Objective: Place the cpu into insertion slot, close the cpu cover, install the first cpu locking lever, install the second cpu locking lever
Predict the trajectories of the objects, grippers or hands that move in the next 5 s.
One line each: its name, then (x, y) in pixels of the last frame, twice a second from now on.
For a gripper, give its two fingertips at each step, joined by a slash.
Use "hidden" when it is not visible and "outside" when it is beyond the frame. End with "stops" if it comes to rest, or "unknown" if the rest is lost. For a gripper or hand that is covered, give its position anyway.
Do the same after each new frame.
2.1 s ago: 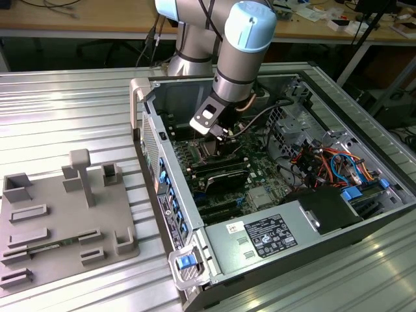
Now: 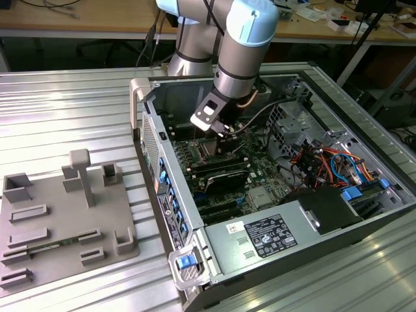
gripper: (220, 151)/(212, 136) (221, 149)/(213, 134) (219, 144)/(216, 138) (217, 141)/(217, 141) stops

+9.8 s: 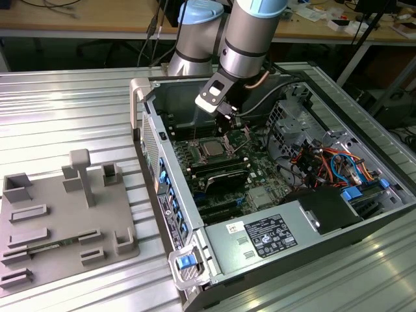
gripper: (220, 132)/(220, 132) (220, 132)/(220, 132) (221, 132)/(221, 131) (223, 131)/(223, 131) (224, 131)/(224, 131) (224, 130)/(224, 130) (228, 130)/(227, 129) (230, 129)/(230, 129) (230, 129)/(230, 129) (230, 128)/(230, 128) (231, 125)/(231, 125)

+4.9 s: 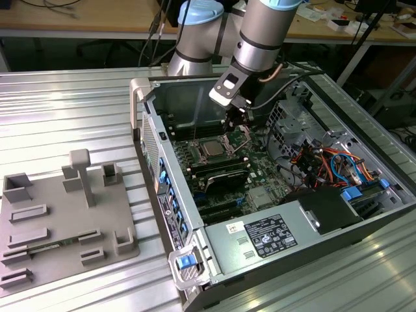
gripper: (231, 126)/(231, 126) (232, 124)/(232, 123) (232, 123)/(232, 123) (234, 123)/(234, 123) (236, 123)/(236, 123) (238, 123)/(238, 122) (238, 122)/(238, 122) (238, 122)/(238, 122) stops

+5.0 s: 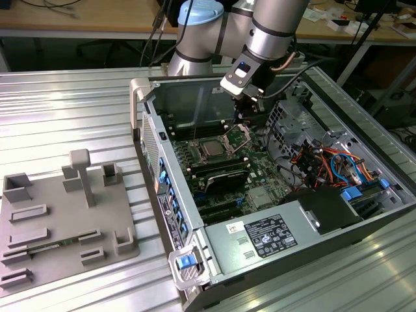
gripper: (239, 119)/(239, 119) (239, 119)/(239, 118) (239, 119)/(239, 118) (245, 118)/(245, 118) (252, 119)/(251, 119) (257, 120)/(257, 120) (259, 122)/(259, 122) (259, 122)/(259, 122) (259, 122)/(259, 122) (257, 125)/(257, 124) (255, 127)/(255, 126)

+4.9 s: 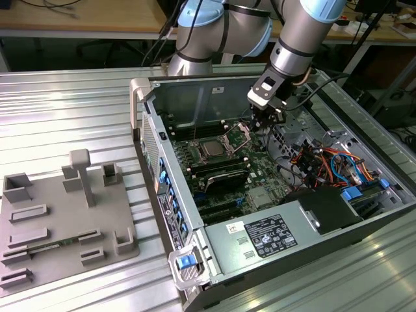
metal CPU socket cover: (237, 138) (236, 137) (234, 137) (232, 136) (225, 141) (217, 146) (213, 149) stops
gripper: (256, 126)/(256, 126) (252, 128)/(252, 128) (248, 129)/(248, 129) (243, 130)/(243, 130) (239, 131)/(239, 131) (234, 132)/(234, 132) (231, 133)/(231, 133) (227, 134)/(227, 134) (219, 138)/(219, 137) (213, 140)/(213, 140) (211, 141)/(211, 141)

